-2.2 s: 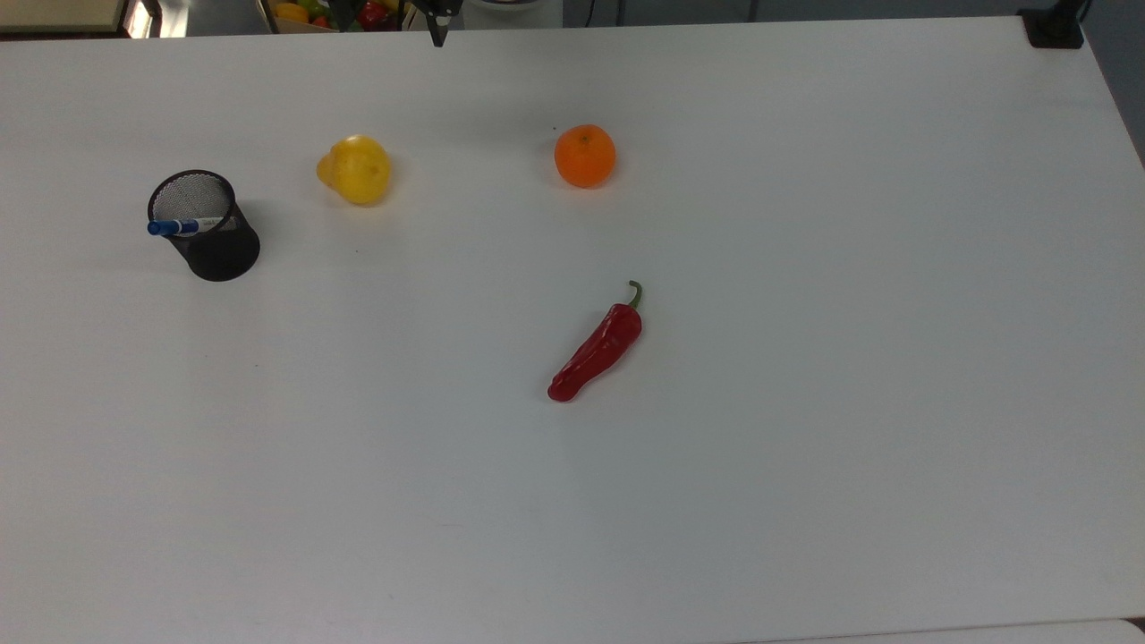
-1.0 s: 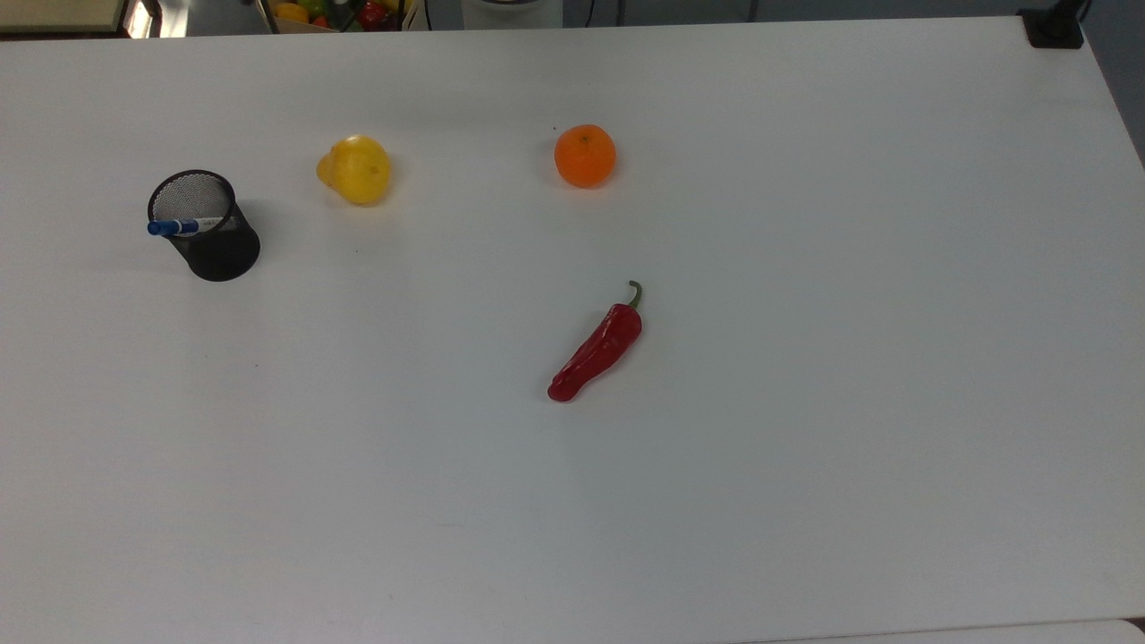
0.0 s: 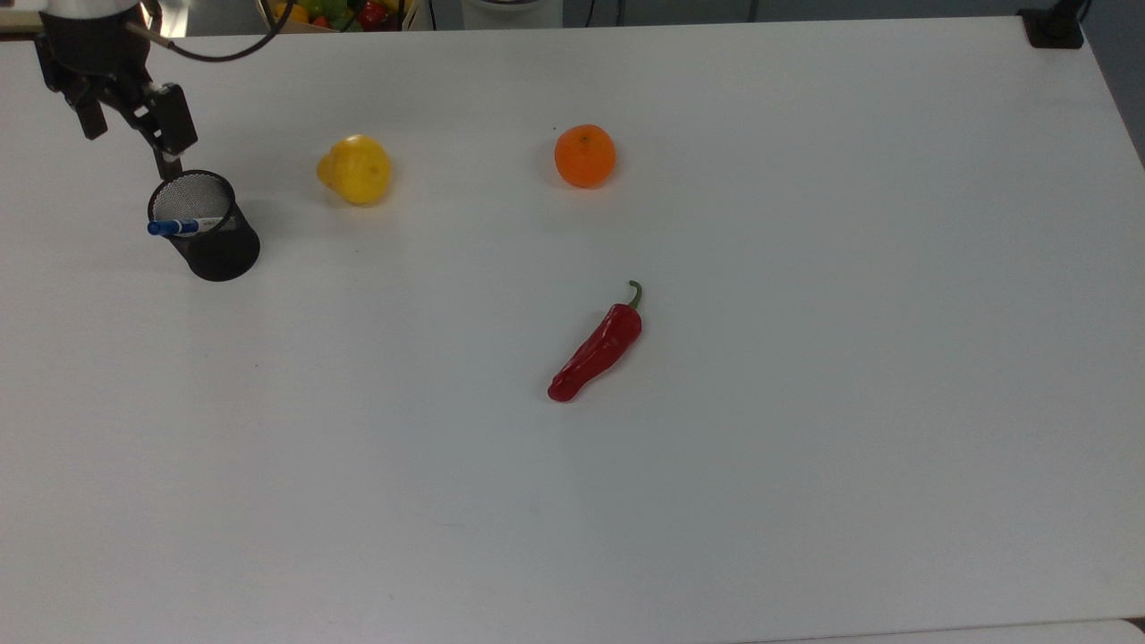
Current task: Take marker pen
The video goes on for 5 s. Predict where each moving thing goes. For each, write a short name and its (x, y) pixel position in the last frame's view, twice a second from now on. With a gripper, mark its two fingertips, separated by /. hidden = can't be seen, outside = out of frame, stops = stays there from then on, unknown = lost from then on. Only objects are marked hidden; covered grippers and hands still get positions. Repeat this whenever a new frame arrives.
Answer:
blue and white marker pen: (195, 227) (195, 227) (195, 227) (193, 226) (186, 226) (156, 220) (122, 192) (246, 151) (352, 155) (407, 169) (439, 185)
gripper: (99, 138)/(168, 176) (100, 159)/(167, 198) (115, 181)/(174, 215) (138, 222)/(174, 243) (150, 233)/(163, 240) (96, 225)/(109, 233) (52, 179)/(65, 186) (196, 150)/(211, 155) (313, 162)/(330, 166) (391, 189)/(408, 192) (428, 213)/(444, 216)

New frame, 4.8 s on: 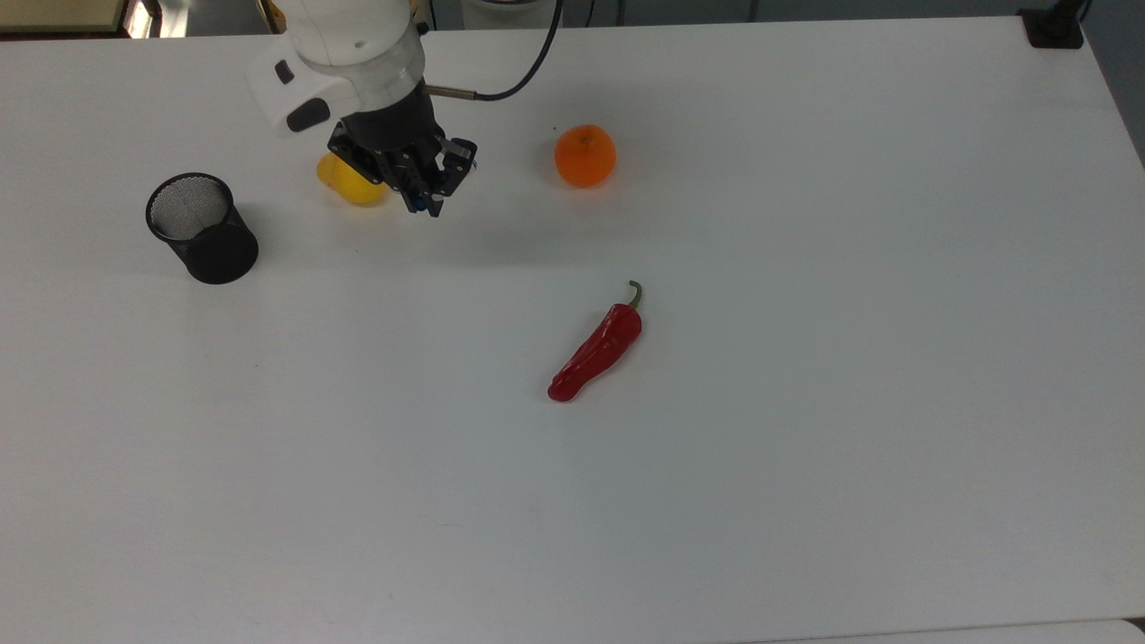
blue and white marker pen: (431, 181) (451, 192) (471, 204) (483, 227) (490, 238) (500, 238) (510, 238) stops
gripper: (417, 206)/(434, 209) (445, 220)/(461, 223) (468, 236)/(483, 238) (479, 246)/(497, 248) (485, 253)/(505, 255) (453, 246)/(521, 255) (405, 210)/(489, 225) (373, 151)/(458, 167) (342, 121)/(428, 139) (325, 100)/(411, 119) (325, 100)/(411, 119)

